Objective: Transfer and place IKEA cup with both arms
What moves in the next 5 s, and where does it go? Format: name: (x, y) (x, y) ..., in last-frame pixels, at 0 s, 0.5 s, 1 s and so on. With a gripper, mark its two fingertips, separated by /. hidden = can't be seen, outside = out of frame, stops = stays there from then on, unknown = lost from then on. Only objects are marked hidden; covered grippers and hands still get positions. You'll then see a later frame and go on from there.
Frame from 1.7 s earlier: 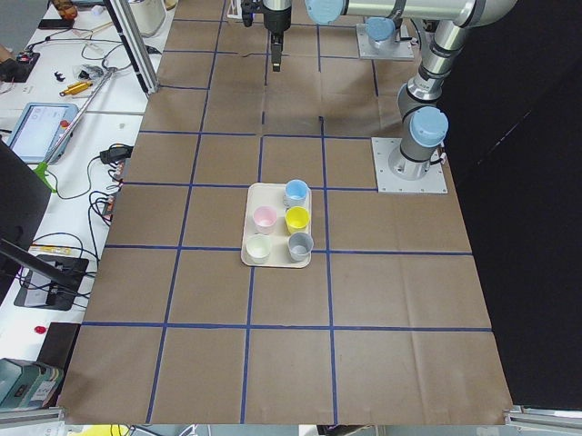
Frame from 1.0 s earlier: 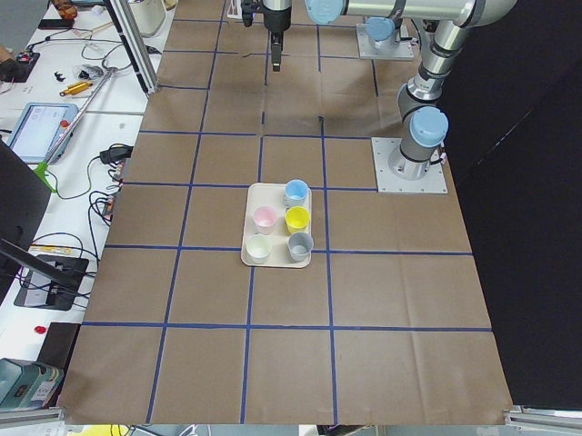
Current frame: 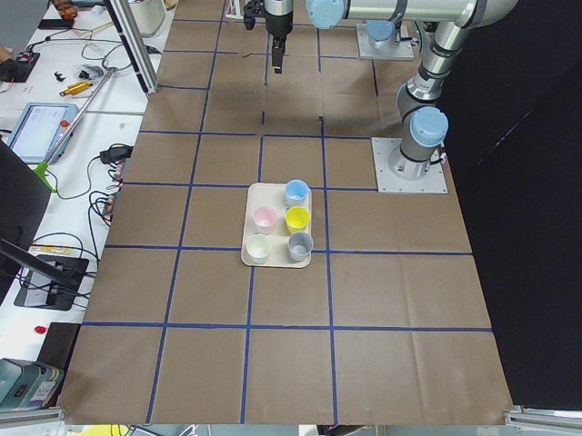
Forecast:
robot's left gripper: (279, 74)/(282, 55) (279, 75)/(282, 53) (285, 69)/(284, 41) (280, 47)/(276, 17) (267, 23)/outside (264, 7)/outside outside outside outside outside outside

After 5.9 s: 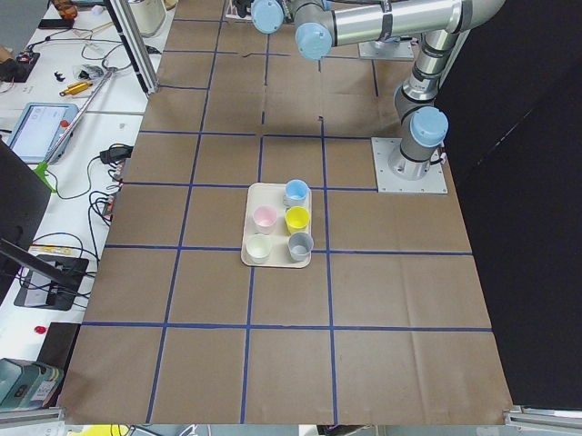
light blue cup: hidden hidden hidden (267, 131) (264, 163) (263, 190) (266, 192) stops
robot's left gripper: outside (269, 32)/(269, 31) (273, 83)/(273, 82) (268, 125)/(268, 124) (262, 164)/(262, 163) (266, 181)/(266, 181) (267, 186)/(267, 185) (265, 190)/(266, 181) (263, 180)/(266, 161) (265, 132)/(268, 113) (272, 85)/(274, 68)

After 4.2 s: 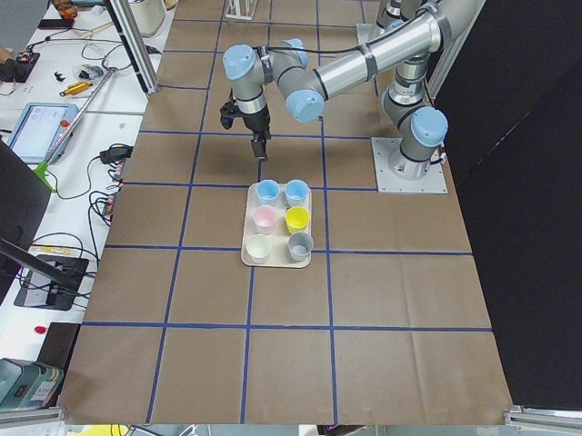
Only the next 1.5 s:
robot's left gripper: (265, 161)/(268, 141) (267, 106)/(270, 88) (274, 75)/(276, 57) (277, 70)/(278, 52)

